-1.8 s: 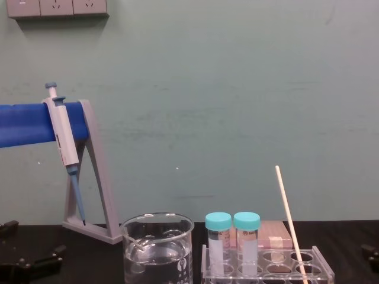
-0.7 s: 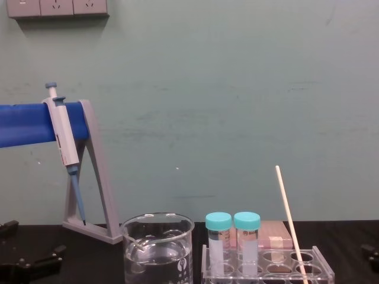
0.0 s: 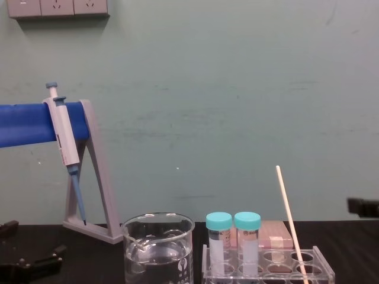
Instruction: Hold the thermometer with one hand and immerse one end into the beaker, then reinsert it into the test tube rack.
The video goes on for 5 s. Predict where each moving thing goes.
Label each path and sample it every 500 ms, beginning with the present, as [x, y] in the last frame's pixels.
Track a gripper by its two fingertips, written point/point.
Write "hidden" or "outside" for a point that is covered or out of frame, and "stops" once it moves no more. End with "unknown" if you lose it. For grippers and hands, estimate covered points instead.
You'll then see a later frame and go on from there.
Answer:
white rod thermometer: [294, 237] [294, 237] [294, 237] [294, 237] [294, 237] [294, 237] [293, 235] [295, 213] [296, 140] [252, 67] [178, 106]
right black gripper: [351, 205]/[378, 206] [309, 197]/[343, 201] [291, 196]/[324, 201] [274, 199]/[307, 204] [265, 205]/[294, 210] [272, 208]/[287, 210] [277, 209]/[283, 210] [283, 188]/[287, 189] [286, 115]/[290, 117] [246, 41]/[250, 44] [170, 84]/[174, 86]

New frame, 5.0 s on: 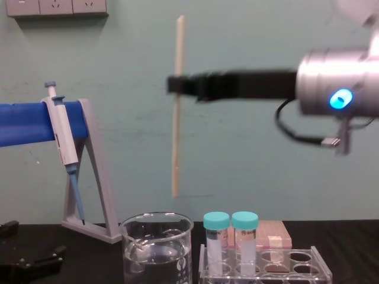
white rod thermometer: [178, 106] [164, 155] [155, 197] [160, 209] stops
right black gripper: [170, 84]/[174, 86] [156, 130]/[160, 130] [147, 170]/[150, 168] [152, 182]/[155, 179] stops

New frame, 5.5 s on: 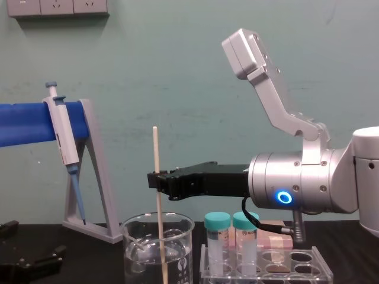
white rod thermometer: [160, 208] [160, 208] [161, 185] [175, 129] [227, 68] [259, 87] [283, 126] [308, 166] [303, 185] [298, 205] [294, 222]
right black gripper: [150, 180]/[154, 178] [150, 180]/[154, 178] [153, 160]/[156, 159] [168, 106]/[171, 107] [223, 44]/[227, 46] [254, 63]/[258, 64] [277, 102]/[281, 102] [300, 141]/[304, 140] [295, 161]/[299, 160] [289, 181]/[293, 180] [285, 199]/[289, 197]

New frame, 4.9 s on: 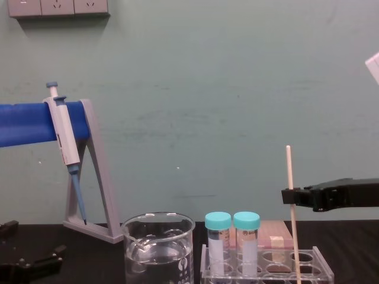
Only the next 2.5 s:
white rod thermometer: [294, 220] [291, 229] [288, 237] stops
right black gripper: [285, 197]/[289, 195] [280, 201]/[292, 196] [274, 204]/[295, 196] [318, 172]/[358, 164] [342, 227]/[378, 225] [332, 244]/[377, 233]

